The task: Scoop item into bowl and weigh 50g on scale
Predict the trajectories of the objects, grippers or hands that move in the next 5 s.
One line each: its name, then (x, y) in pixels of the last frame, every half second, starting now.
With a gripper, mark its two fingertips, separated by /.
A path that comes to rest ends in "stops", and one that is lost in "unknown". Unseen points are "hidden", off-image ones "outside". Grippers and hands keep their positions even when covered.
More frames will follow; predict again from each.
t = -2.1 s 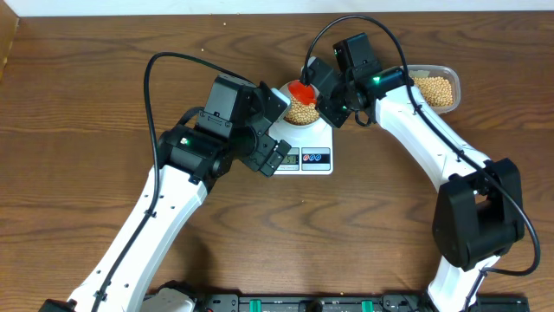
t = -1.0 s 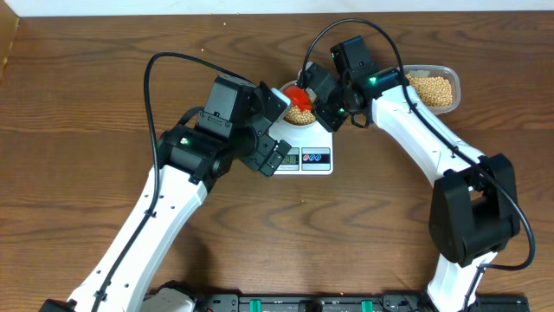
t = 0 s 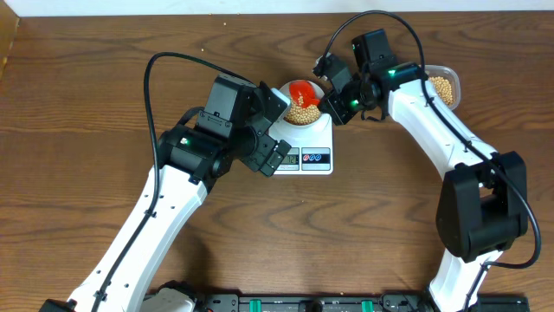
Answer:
red scoop: (308, 96) (310, 95) (310, 92) (355, 72) (410, 69) (438, 74) (447, 72) (451, 76) (444, 93) (440, 99) (440, 99)
robot's right gripper: (320, 107)/(320, 107) (323, 105)/(323, 105) (324, 102)/(324, 102) (355, 86)/(355, 86) (430, 82)/(430, 82) (445, 93)/(445, 93) (451, 93)/(451, 93) (461, 88)/(463, 89) (437, 99)/(449, 108) (445, 97)/(465, 122) (450, 100)/(484, 116)

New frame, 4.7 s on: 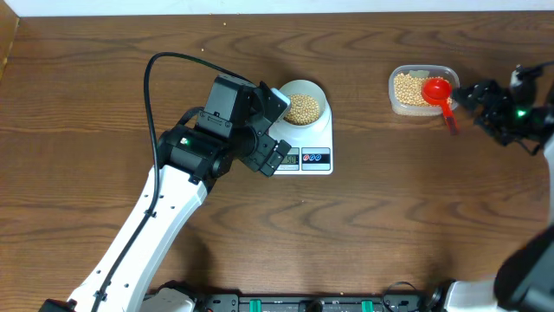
robot's left gripper: (248, 119)/(283, 148) (248, 119)/(283, 148) (248, 120)/(284, 149) (249, 120)/(284, 149) (249, 120)/(284, 149) (249, 120)/(284, 149) (249, 120)/(284, 149) (247, 121)/(283, 150) (239, 125)/(275, 154) (222, 109)/(263, 137) (182, 115)/(231, 135)
robot's right gripper: (454, 92)/(476, 116) (428, 140)/(472, 144) (430, 186)/(482, 189) (448, 153)/(507, 153) (429, 160)/(483, 160) (423, 173)/(473, 174) stops

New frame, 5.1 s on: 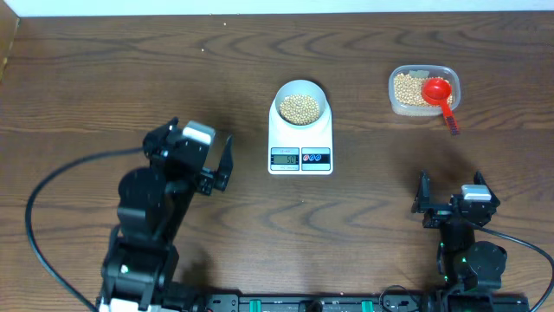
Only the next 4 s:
robot's left gripper: (178, 121)/(227, 139) (172, 151)/(221, 165) (173, 170)/(220, 180) stops

